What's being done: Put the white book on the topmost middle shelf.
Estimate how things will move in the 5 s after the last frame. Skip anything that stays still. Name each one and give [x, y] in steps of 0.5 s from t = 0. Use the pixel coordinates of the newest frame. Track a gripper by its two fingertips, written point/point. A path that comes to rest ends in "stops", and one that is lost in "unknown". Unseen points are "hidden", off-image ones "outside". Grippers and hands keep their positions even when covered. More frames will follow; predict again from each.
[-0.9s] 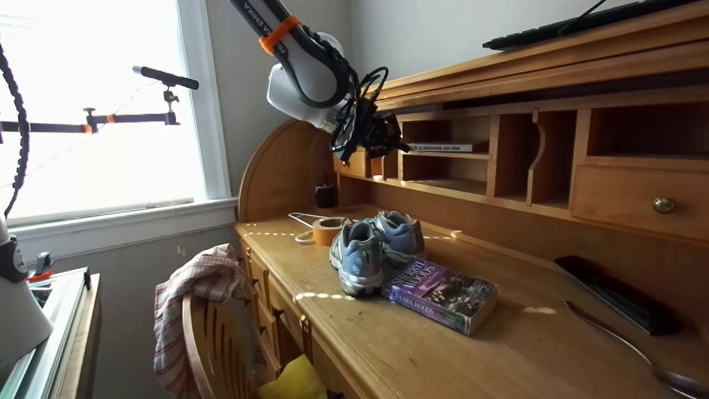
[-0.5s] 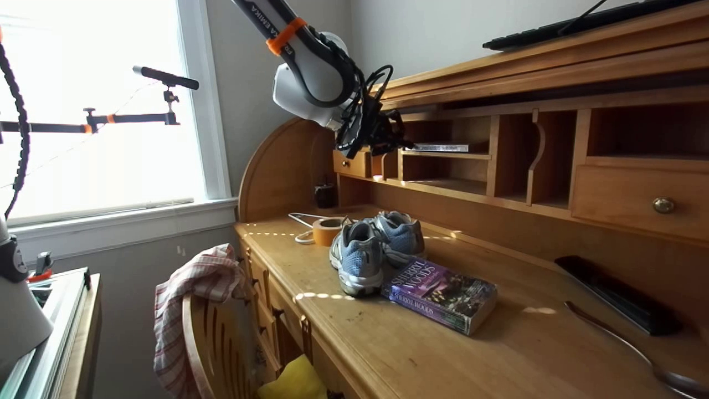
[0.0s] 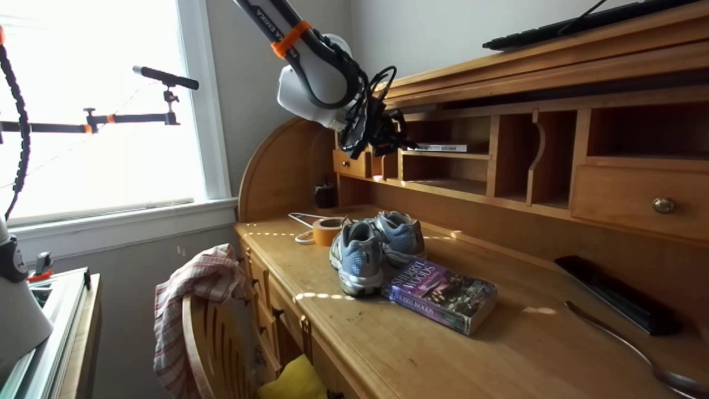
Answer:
gripper: [414, 145]/[414, 146] [415, 145]/[414, 145] [393, 147]/[393, 148] [351, 170]/[351, 170] [347, 173]/[331, 180] [349, 142]/[323, 153] [349, 117]/[326, 129] [348, 123]/[328, 129] [347, 124]/[327, 130] [349, 142]/[328, 145] [344, 172]/[324, 170]

